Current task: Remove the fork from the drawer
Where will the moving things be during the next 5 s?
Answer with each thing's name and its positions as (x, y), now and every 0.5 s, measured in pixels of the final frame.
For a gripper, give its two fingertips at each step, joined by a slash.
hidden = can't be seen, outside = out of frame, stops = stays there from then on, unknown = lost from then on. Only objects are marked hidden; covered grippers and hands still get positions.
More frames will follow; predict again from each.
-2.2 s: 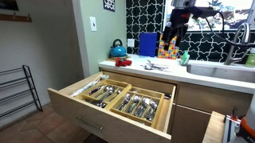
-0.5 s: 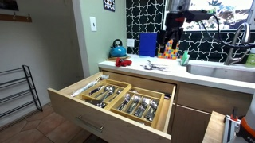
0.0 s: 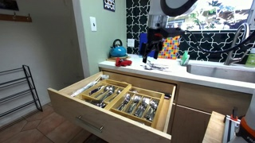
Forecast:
gripper: (155, 59)/(145, 63) (145, 70)/(137, 73) (143, 75)/(135, 79) (142, 74)/(134, 78) (137, 81)/(129, 85) (134, 89)/(127, 93) (131, 94)/(124, 97) (129, 95)/(124, 98) (130, 95)/(126, 97) stops

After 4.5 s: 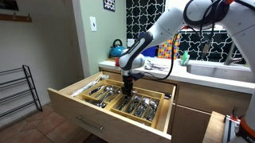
silver fork: (124, 102) (124, 103) (124, 103) (123, 103) (125, 102) (127, 97) (133, 85) (139, 73) (142, 66) (143, 61) (143, 60)
gripper: (129, 96)/(127, 98) (129, 96)/(127, 99) (129, 97)/(127, 99) (129, 98)/(129, 99) (131, 96)/(131, 97) (134, 92)/(134, 92) (136, 83)/(136, 83) (147, 70)/(146, 69) (154, 64)/(154, 64) (155, 60)/(155, 60) (155, 60)/(154, 60)

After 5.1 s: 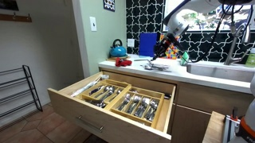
silver fork: (143, 60) (145, 61) (144, 60) (143, 59) (139, 60) (137, 61) (136, 62) (135, 64) stops
gripper: (154, 60)/(154, 60) (155, 60)/(155, 60) (154, 61)/(154, 61) (149, 60)/(149, 59) (143, 60)/(143, 59) (139, 61)/(139, 60) (137, 62)/(137, 62) (138, 65)/(137, 64) (139, 67)/(136, 63) (143, 59)/(138, 53) (150, 51)/(143, 45)

